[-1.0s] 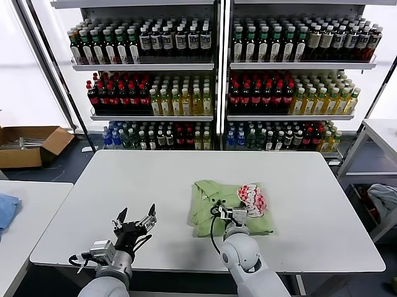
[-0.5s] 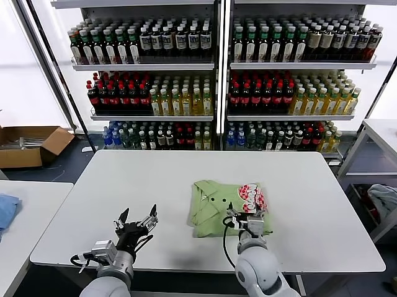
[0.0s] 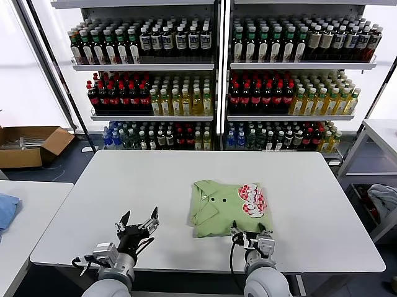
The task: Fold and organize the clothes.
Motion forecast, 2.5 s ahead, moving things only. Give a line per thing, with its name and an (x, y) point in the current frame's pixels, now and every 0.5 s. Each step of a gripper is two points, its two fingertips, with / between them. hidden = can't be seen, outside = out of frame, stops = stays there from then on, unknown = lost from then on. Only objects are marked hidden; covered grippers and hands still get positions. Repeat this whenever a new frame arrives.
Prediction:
robot's left gripper: (131, 212)/(156, 208) (131, 212)/(157, 208) (131, 212)/(157, 208) (125, 203)/(152, 200) (123, 200)/(151, 198) (121, 200)/(149, 197)
robot's right gripper: (259, 224)/(234, 221) (261, 230)/(237, 226) (269, 218)/(244, 215) (306, 204)/(277, 202) (312, 202)/(282, 200) (306, 202)/(277, 202)

